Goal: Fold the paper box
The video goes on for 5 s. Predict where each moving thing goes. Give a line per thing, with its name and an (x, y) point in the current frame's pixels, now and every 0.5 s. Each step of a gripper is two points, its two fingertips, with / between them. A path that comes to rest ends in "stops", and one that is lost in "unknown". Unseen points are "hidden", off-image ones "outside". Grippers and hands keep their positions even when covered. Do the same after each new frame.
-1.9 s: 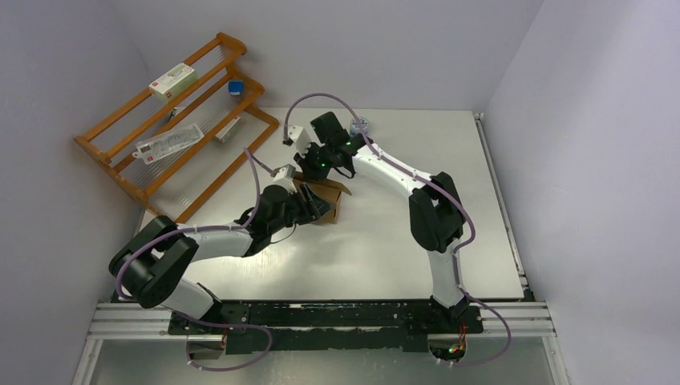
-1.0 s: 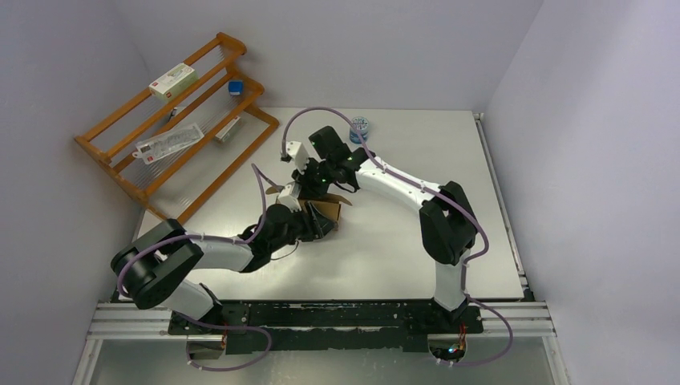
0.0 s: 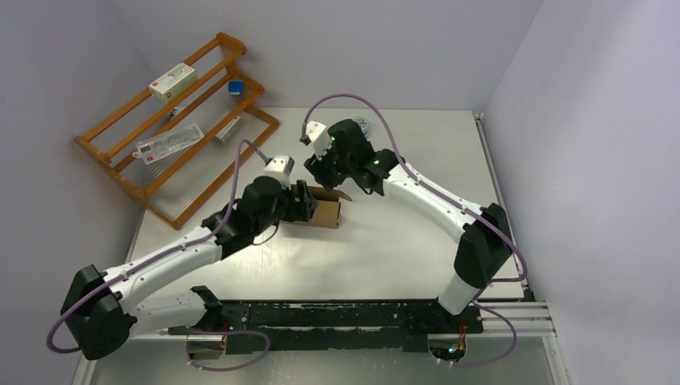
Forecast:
brown cardboard box: (308, 205) (308, 205) (308, 205) (308, 205) (307, 205) (305, 206) (307, 209) (310, 212) (309, 202) (308, 190) (308, 190)
robot's left gripper: (294, 198)/(316, 201) (250, 172)/(274, 179) (256, 175)/(276, 186) (257, 177)/(273, 188) (263, 182)/(274, 192) (271, 187)/(273, 188) (274, 198)/(274, 198) (275, 202)/(275, 203) (275, 201)/(275, 201) (277, 202)/(277, 202) (267, 183)/(286, 186)
robot's right gripper: (317, 180)/(328, 166) (339, 192)/(350, 181) (341, 194)/(348, 188) (345, 198)/(347, 196) (344, 198)/(345, 198) (343, 199)/(344, 199) (343, 198)/(343, 197) (342, 198)/(343, 197) (342, 186)/(355, 181) (338, 222)/(347, 216) (334, 206)/(343, 201)

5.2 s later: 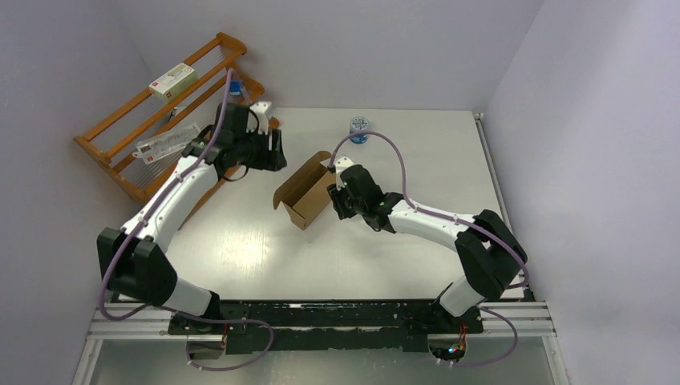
robot's left gripper: (268, 161)/(286, 164) (282, 174)/(294, 175) (296, 189)/(306, 190) (303, 192)/(313, 193) (295, 190)/(308, 191) (279, 183)/(293, 183) (286, 189)/(299, 188) (291, 195)/(302, 193) (290, 196)/(303, 195) (299, 193)/(314, 197) (305, 200)/(320, 204)
robot's right gripper: (335, 206)/(344, 201) (333, 205)/(342, 200) (327, 207)/(335, 202) (320, 206)/(328, 201) (322, 204)/(331, 199) (319, 195)/(330, 189) (312, 195)/(323, 189) (311, 193)/(321, 188) (345, 184)/(357, 182) (331, 192)/(341, 192) (334, 201)/(338, 202)

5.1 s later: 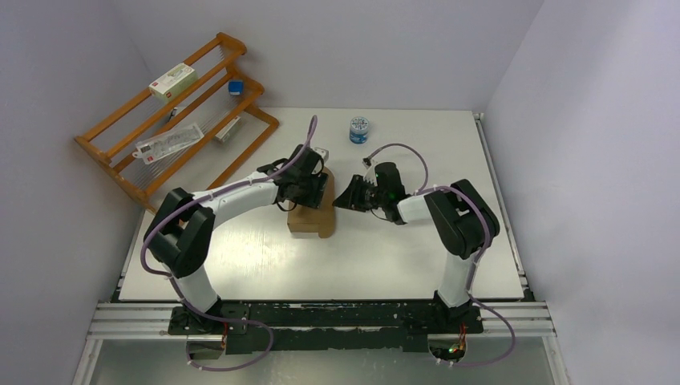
brown cardboard box: (312, 202) (311, 201) (310, 201) (309, 201) (312, 200) (330, 195) (342, 192) stops
robot's left gripper: (305, 199)/(320, 204) (280, 184)/(299, 187) (281, 194)/(299, 195) (289, 199)/(302, 198) (293, 200)/(305, 197) (315, 207)/(324, 204) (319, 212)/(329, 209) (319, 208)/(329, 205) (318, 210)/(328, 206) (320, 203)/(331, 201) (319, 201)/(330, 199)
robot's right gripper: (334, 203)/(338, 204) (336, 193)/(343, 193) (333, 194)/(340, 194) (325, 197)/(329, 198) (324, 197)/(328, 198) (317, 186)/(320, 186) (325, 187)/(332, 186) (337, 173)/(346, 171) (345, 173)/(355, 176) (333, 180)/(341, 181) (348, 168)/(358, 169)

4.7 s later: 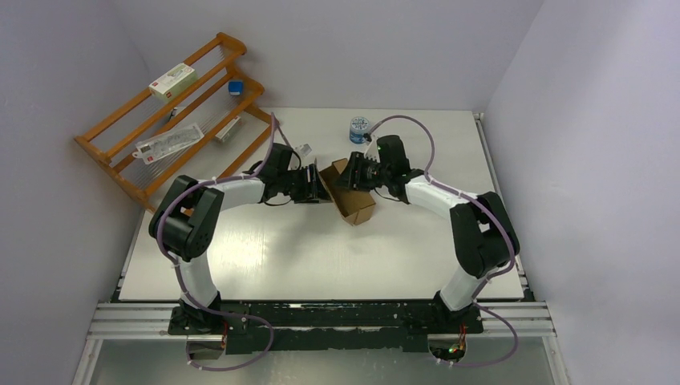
brown cardboard box: (346, 191) (346, 191) (343, 194) (336, 199) (328, 204) stops
robot's left gripper: (320, 201)/(330, 199) (319, 201)/(330, 199) (319, 201)/(330, 199) (316, 198)/(328, 195) (312, 191)/(323, 188) (307, 190)/(319, 186) (292, 184)/(306, 181) (273, 209)/(290, 209) (279, 221)/(295, 225) stops
robot's right gripper: (334, 184)/(342, 185) (357, 163)/(367, 165) (348, 183)/(354, 185) (338, 187)/(343, 189) (332, 200)/(337, 202) (333, 200)/(340, 202) (352, 176)/(363, 175) (343, 164)/(350, 155) (341, 171)/(344, 160) (334, 175)/(335, 168) (341, 182)/(342, 181)

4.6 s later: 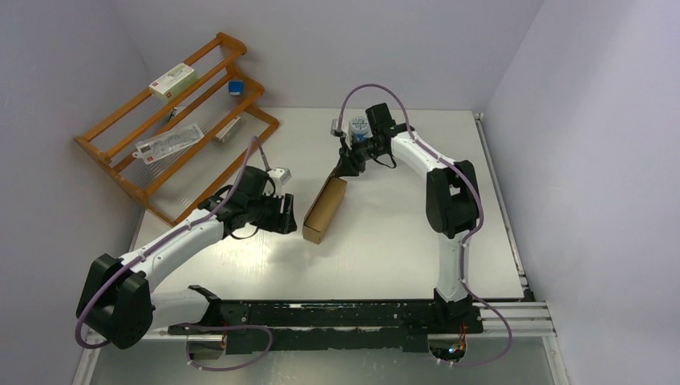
brown cardboard box: (324, 207) (325, 204) (325, 200) (323, 195) (321, 194) (322, 194) (326, 195) (326, 201) (331, 196) (333, 198) (335, 201)
robot's left gripper: (280, 223)/(296, 227) (281, 224)/(297, 227) (276, 201)/(293, 202) (255, 177)/(273, 177) (270, 176)/(286, 180) (283, 186)/(289, 188) (294, 194)/(297, 194) (293, 196)/(295, 195) (294, 195)/(296, 195) (296, 194)/(297, 194) (297, 190)/(298, 190)
robot's right gripper: (335, 176)/(336, 170) (342, 183)/(342, 182) (351, 176)/(351, 176) (354, 179)/(355, 178) (353, 179)/(354, 178) (353, 179)/(353, 179) (352, 176)/(352, 176) (348, 181)/(349, 181) (342, 176)/(354, 172) (356, 180)/(372, 174) (345, 220)/(358, 210)

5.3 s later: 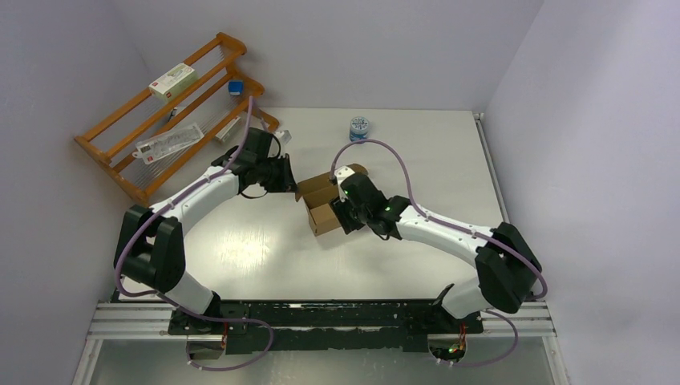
brown cardboard box: (336, 200) (341, 196) (339, 193) (336, 189) (336, 189) (335, 189) (335, 188) (334, 185) (328, 179) stops
robot's right gripper: (341, 222)/(354, 212) (330, 214)/(342, 207) (320, 211)/(331, 205) (312, 207)/(322, 202) (307, 208)/(316, 202) (311, 202)/(321, 195) (339, 210)/(348, 205) (325, 200)/(334, 195) (319, 191)/(328, 187) (342, 170)/(359, 160) (354, 151)/(369, 135)

